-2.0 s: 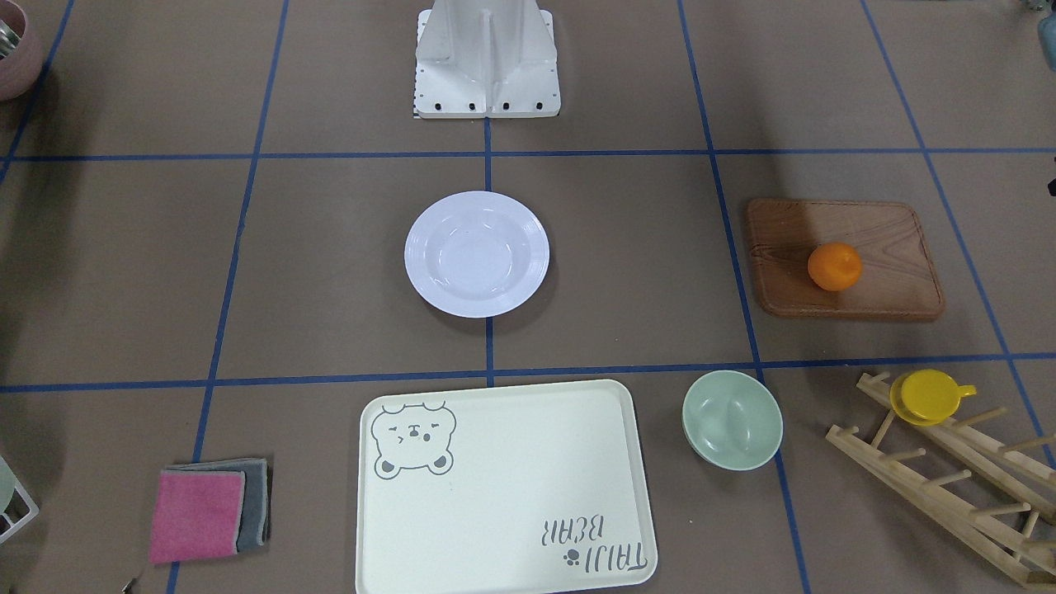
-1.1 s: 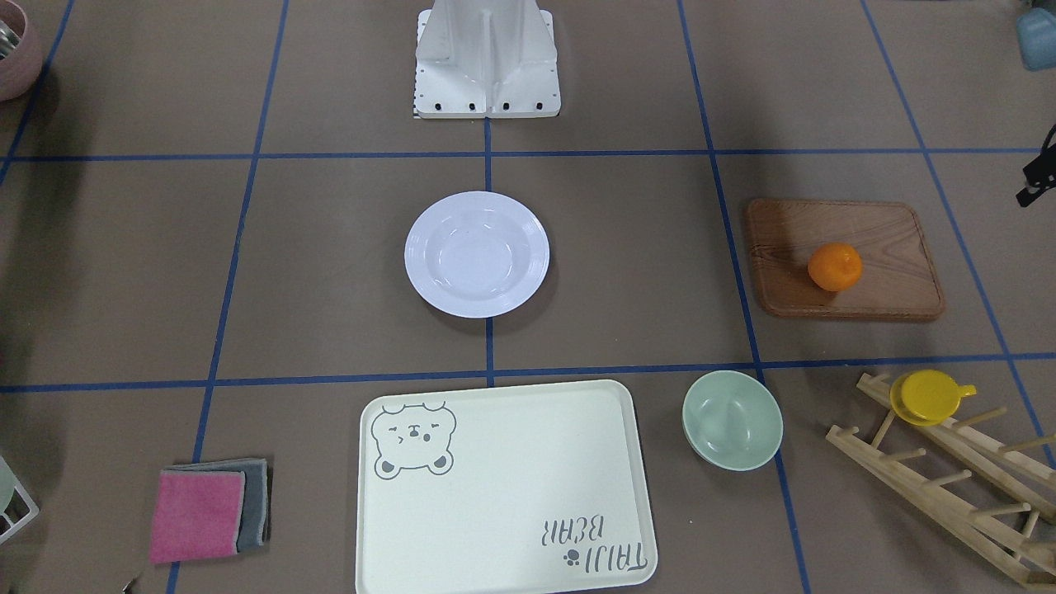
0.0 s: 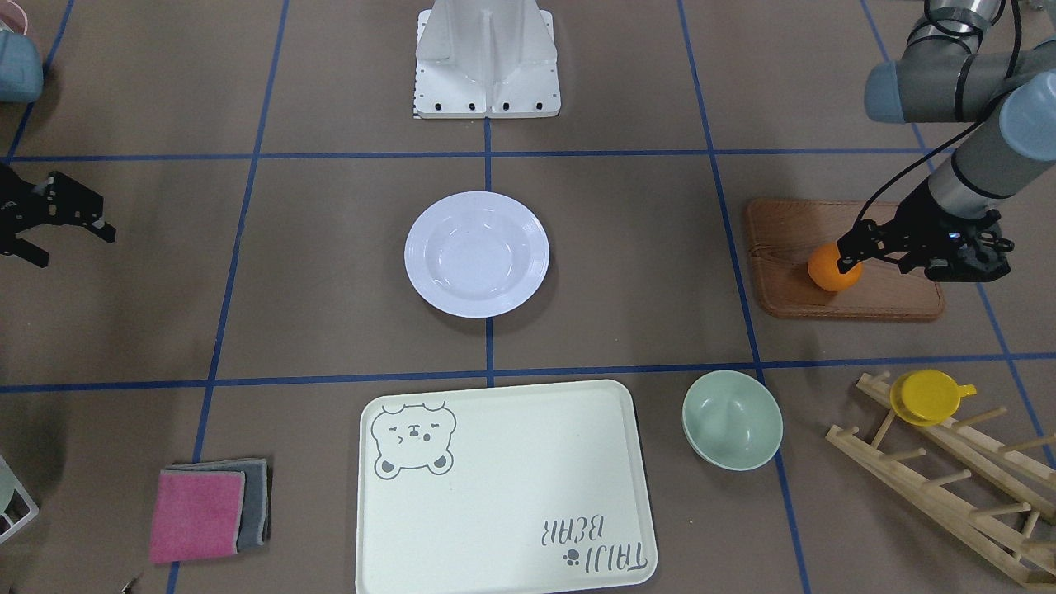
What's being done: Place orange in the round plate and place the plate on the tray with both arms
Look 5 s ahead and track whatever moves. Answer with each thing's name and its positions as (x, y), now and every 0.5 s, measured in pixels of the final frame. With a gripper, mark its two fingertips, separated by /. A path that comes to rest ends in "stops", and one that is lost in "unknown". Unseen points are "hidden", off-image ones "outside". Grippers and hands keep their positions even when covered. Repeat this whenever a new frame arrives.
orange: (835, 267) (834, 267) (831, 267) (828, 266) (825, 265) (773, 262) (674, 258) (574, 255) (511, 250) (502, 244) (493, 238)
robot's left gripper: (900, 269)/(843, 269) (887, 284)/(831, 284) (866, 280)/(813, 280) (856, 274)/(808, 275) (847, 273)/(804, 273) (801, 278)/(756, 279) (687, 273)/(637, 277) (575, 271)/(525, 275) (527, 250)/(478, 250) (514, 233)/(464, 230) (542, 243)/(482, 238)
robot's right gripper: (111, 238)/(49, 261) (155, 242)/(94, 264) (157, 242)/(96, 264) (165, 239)/(104, 262) (166, 238)/(105, 262) (193, 234)/(134, 259) (305, 218)/(250, 240) (371, 203)/(319, 224) (377, 207)/(329, 233) (382, 203)/(337, 232) (391, 230)/(355, 255)

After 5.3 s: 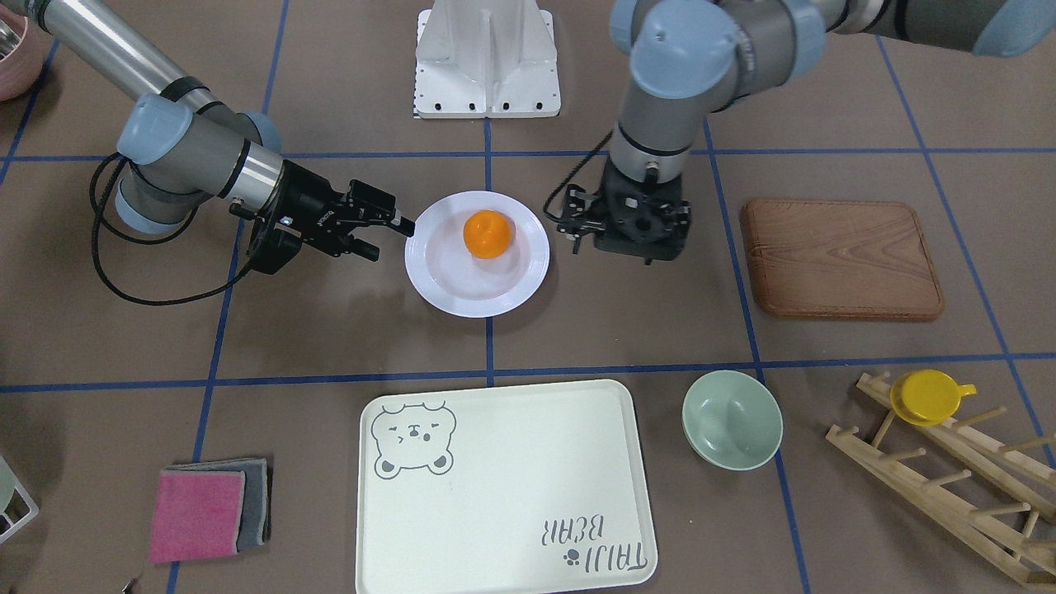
orange: (487, 234) (491, 237) (494, 239) (495, 239) (496, 239) (499, 239) (510, 240) (514, 242) (518, 245) (515, 257) (507, 299)
white round plate: (477, 254) (477, 254) (477, 254) (477, 254) (477, 254) (479, 254) (487, 254) (489, 252) (491, 250) (485, 260) (475, 301)
robot's left gripper: (643, 263)/(578, 252) (810, 292)/(740, 276) (845, 296)/(776, 281) (846, 297)/(777, 282) (845, 297)/(776, 282) (845, 297)/(776, 282) (844, 297)/(775, 282) (844, 297)/(775, 282) (843, 296)/(774, 281) (844, 296)/(774, 281) (886, 305)/(812, 290)
robot's right gripper: (411, 232)/(378, 255) (415, 231)/(385, 251) (428, 220)/(398, 239) (435, 220)/(405, 239) (436, 226)/(407, 243) (440, 231)/(414, 246) (446, 237)/(430, 246) (444, 240)/(438, 243) (442, 238)/(441, 239) (441, 233)/(440, 234) (397, 279)/(396, 280)

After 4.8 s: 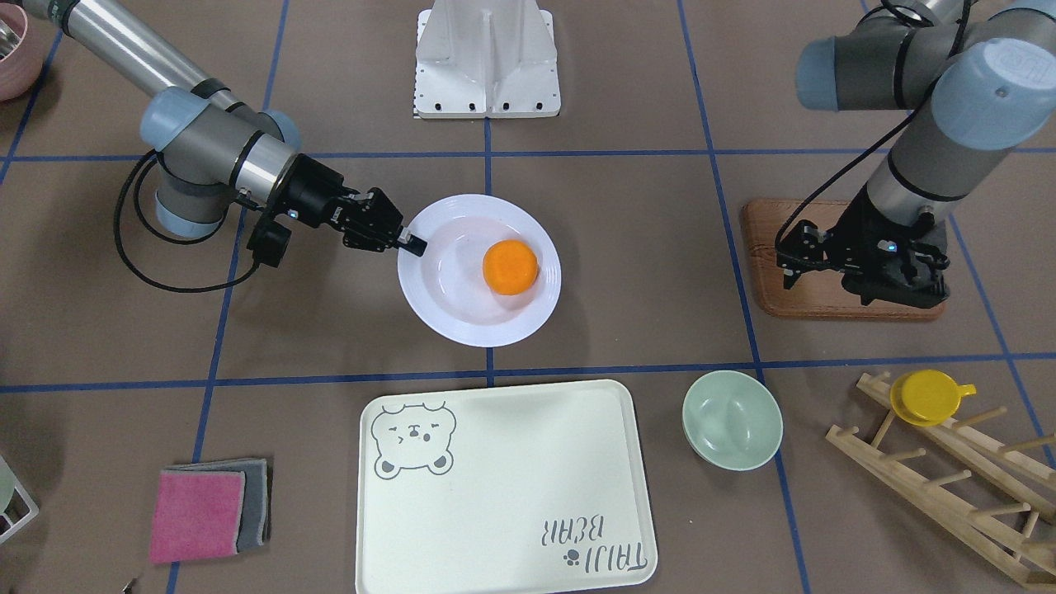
orange: (510, 267) (503, 341) (497, 414) (503, 442) (514, 454) (524, 466) (526, 467) (524, 462) stops
white round plate: (478, 271) (470, 340) (462, 408) (470, 433) (482, 443) (494, 454) (496, 458) stops
robot's left gripper: (860, 300)/(789, 285) (934, 317)/(856, 299) (979, 329)/(900, 309) (996, 333)/(915, 314) (997, 334)/(917, 315) (997, 334)/(917, 315) (997, 334)/(917, 315) (997, 334)/(917, 315) (997, 333)/(917, 314) (1019, 327)/(938, 307) outside/(1048, 269)
robot's right gripper: (424, 250)/(423, 251) (373, 315)/(372, 316) (404, 373)/(403, 373) (435, 405)/(434, 405) (464, 406)/(463, 406) (460, 411)/(459, 410) (454, 421)/(439, 417) (446, 420)/(415, 411) (430, 372)/(395, 362) (374, 278)/(329, 277) (257, 274)/(203, 282)

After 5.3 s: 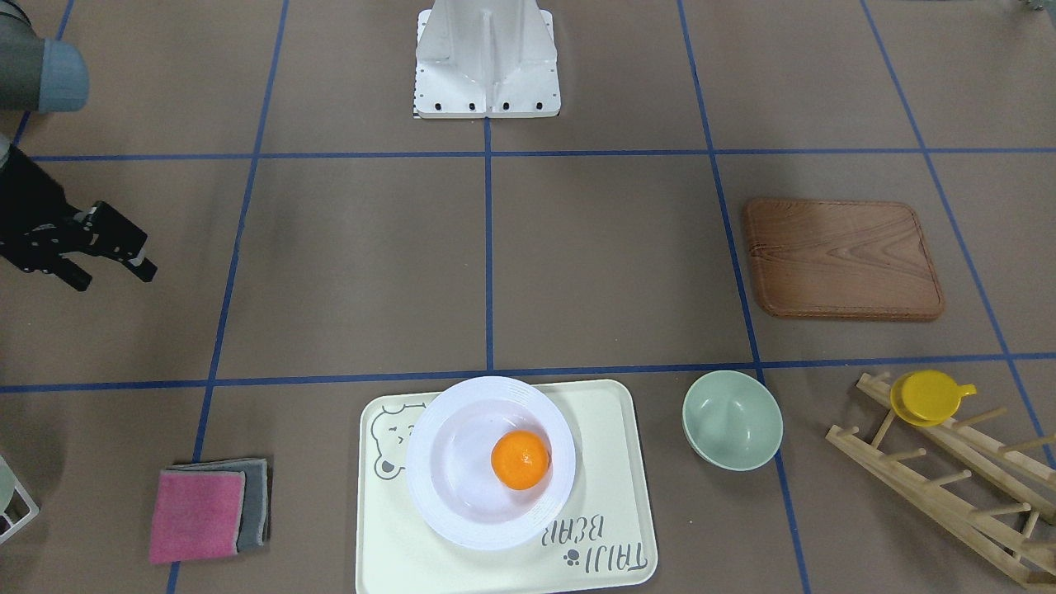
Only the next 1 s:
robot's right gripper: (150, 276)/(89, 286) outside outside

